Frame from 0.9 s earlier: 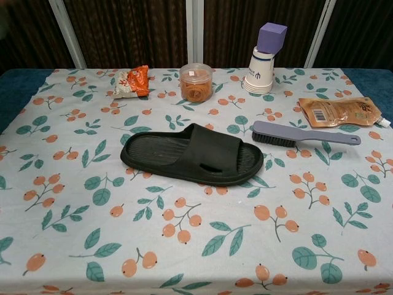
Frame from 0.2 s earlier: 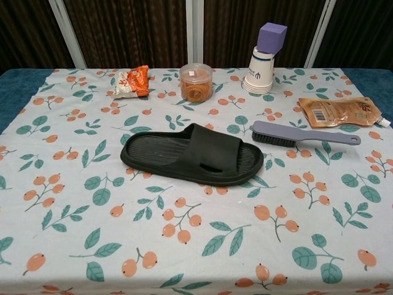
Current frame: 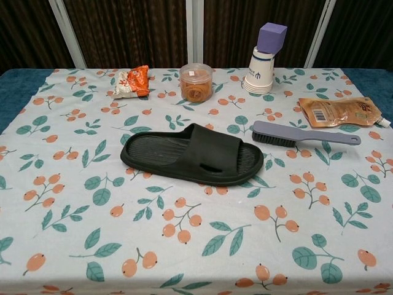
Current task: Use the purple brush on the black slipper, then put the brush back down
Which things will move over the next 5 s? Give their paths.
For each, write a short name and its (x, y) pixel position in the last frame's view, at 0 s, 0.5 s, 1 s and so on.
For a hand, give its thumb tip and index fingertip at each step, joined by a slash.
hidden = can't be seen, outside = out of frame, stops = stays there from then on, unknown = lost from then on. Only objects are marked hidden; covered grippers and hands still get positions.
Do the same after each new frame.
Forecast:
purple brush: (301, 135) (301, 135) (301, 135) (302, 136) (300, 126) (302, 95) (311, 79) (300, 81) (271, 108) (256, 137) (259, 117)
left robot hand: outside outside outside outside outside outside (84, 136)/(127, 71) (126, 160)/(171, 114) (139, 165)/(177, 129) (141, 165)/(177, 132) (142, 165)/(179, 133)
right robot hand: outside (336, 152)/(316, 125) (330, 159)/(317, 139) (318, 160)/(313, 146) (314, 139)/(306, 133) (329, 108)/(315, 103) (347, 101)/(327, 91) (332, 102)/(313, 92) (300, 126)/(282, 116) (286, 156)/(268, 146) (287, 139)/(266, 128)

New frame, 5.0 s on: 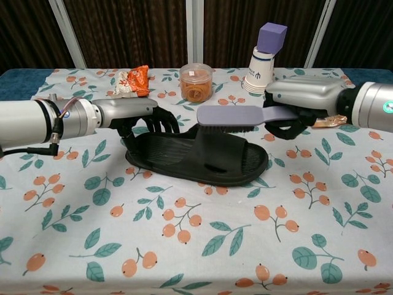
purple brush: (259, 116) (262, 143) (259, 117) (263, 142) (260, 148) (264, 157) (310, 107) (319, 123) (316, 134) (313, 141) (313, 141)
left robot hand: (142, 165)/(179, 133) (142, 165)/(178, 132) (141, 164)/(179, 131) (142, 165)/(179, 131) (143, 164)/(179, 131) (144, 163)/(180, 130) (151, 146)/(185, 94) (106, 100)/(130, 37) (65, 93)/(87, 28) (38, 91)/(59, 25) outside
right robot hand: (286, 137)/(266, 126) (292, 161)/(272, 152) (286, 137)/(268, 127) (292, 159)/(272, 149) (289, 166)/(270, 157) (294, 173)/(273, 163) (335, 130)/(315, 119) (344, 142)/(327, 132) (354, 131)/(334, 98) (360, 122)/(338, 73) outside

